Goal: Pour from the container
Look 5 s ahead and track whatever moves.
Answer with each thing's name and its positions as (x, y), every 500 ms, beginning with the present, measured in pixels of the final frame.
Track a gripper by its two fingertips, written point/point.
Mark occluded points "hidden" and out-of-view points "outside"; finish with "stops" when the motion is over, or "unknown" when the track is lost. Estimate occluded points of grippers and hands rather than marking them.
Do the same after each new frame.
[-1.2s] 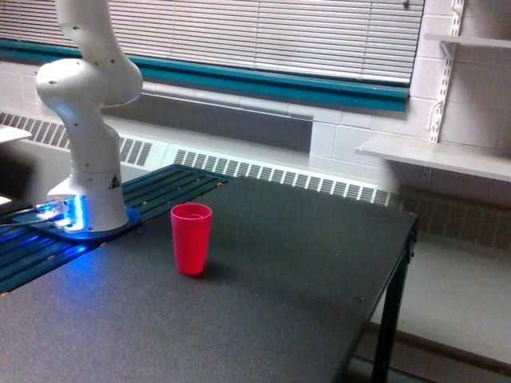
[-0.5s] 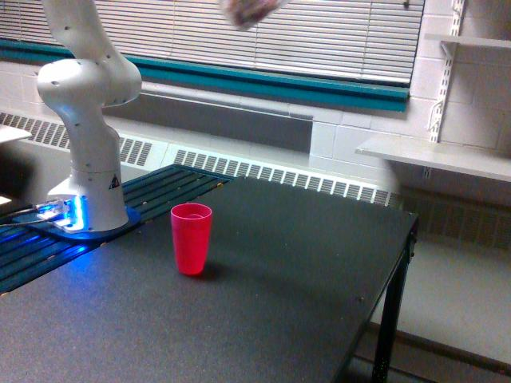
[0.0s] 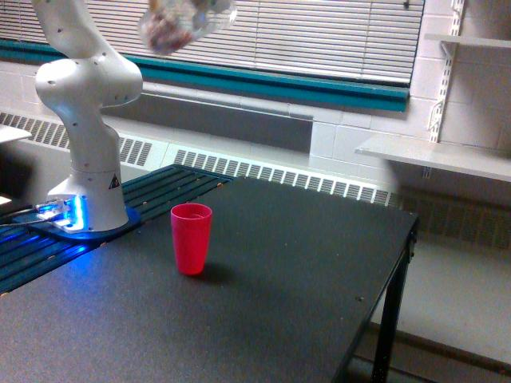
clear plastic container: (188, 21) (162, 113) (145, 176) (133, 196) (132, 188) (139, 184) (152, 181) (150, 178) (149, 175) (155, 174) (156, 172)
red-and-white wrapped candy: (180, 38) (152, 124) (142, 187) (136, 210) (133, 201) (137, 199) (155, 196) (154, 193) (155, 190) (163, 190) (191, 243)
red-and-white wrapped candy: (172, 43) (146, 127) (134, 186) (126, 207) (125, 200) (129, 197) (146, 194) (145, 191) (145, 189) (154, 187) (171, 191)
red-and-white wrapped candy: (172, 33) (148, 117) (137, 178) (129, 200) (128, 193) (134, 191) (148, 189) (146, 186) (146, 183) (155, 183) (166, 186)
red-and-white wrapped candy: (164, 46) (138, 126) (125, 184) (117, 204) (116, 197) (121, 195) (137, 192) (135, 190) (136, 187) (144, 185) (158, 186)
red-and-white wrapped candy: (164, 37) (139, 117) (127, 176) (119, 197) (119, 190) (125, 188) (139, 186) (137, 183) (136, 180) (144, 178) (154, 180)
red-and-white wrapped candy: (157, 42) (131, 124) (117, 181) (108, 201) (107, 195) (113, 192) (129, 190) (127, 187) (127, 184) (135, 182) (147, 183)
red-and-white wrapped candy: (162, 27) (134, 109) (118, 169) (106, 191) (104, 185) (111, 183) (125, 180) (124, 176) (124, 173) (133, 171) (142, 175)
red-and-white wrapped candy: (154, 34) (126, 117) (110, 176) (100, 196) (98, 191) (105, 190) (120, 189) (118, 186) (117, 182) (126, 180) (135, 180)
gripper: (179, 26)/(184, 28) (157, 127)/(161, 129) (136, 191)/(139, 192) (129, 201)/(131, 202) (126, 191)/(128, 192) (135, 189)/(137, 190) (150, 187)/(152, 188) (149, 185)/(151, 185) (146, 180)/(148, 181) (154, 179)/(155, 180) (156, 178)/(156, 179)

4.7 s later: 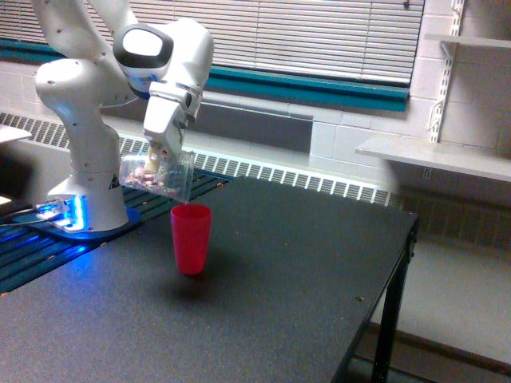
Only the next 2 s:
red-and-white wrapped candy: (169, 191) (206, 277) (228, 293) stops
red-and-white wrapped candy: (160, 188) (179, 193) (200, 289) (208, 314) (208, 314)
red-and-white wrapped candy: (159, 183) (171, 188) (220, 272) (224, 263) (224, 263)
red-and-white wrapped candy: (149, 184) (164, 188) (204, 265) (216, 271) (216, 271)
red-and-white wrapped candy: (149, 177) (157, 182) (175, 191) (201, 279) (200, 279)
red-and-white wrapped candy: (141, 181) (152, 184) (166, 186) (210, 282) (249, 290)
red-and-white wrapped candy: (139, 172) (145, 178) (151, 178) (188, 199) (222, 285)
red-and-white wrapped candy: (131, 180) (137, 180) (141, 179) (162, 186) (216, 292)

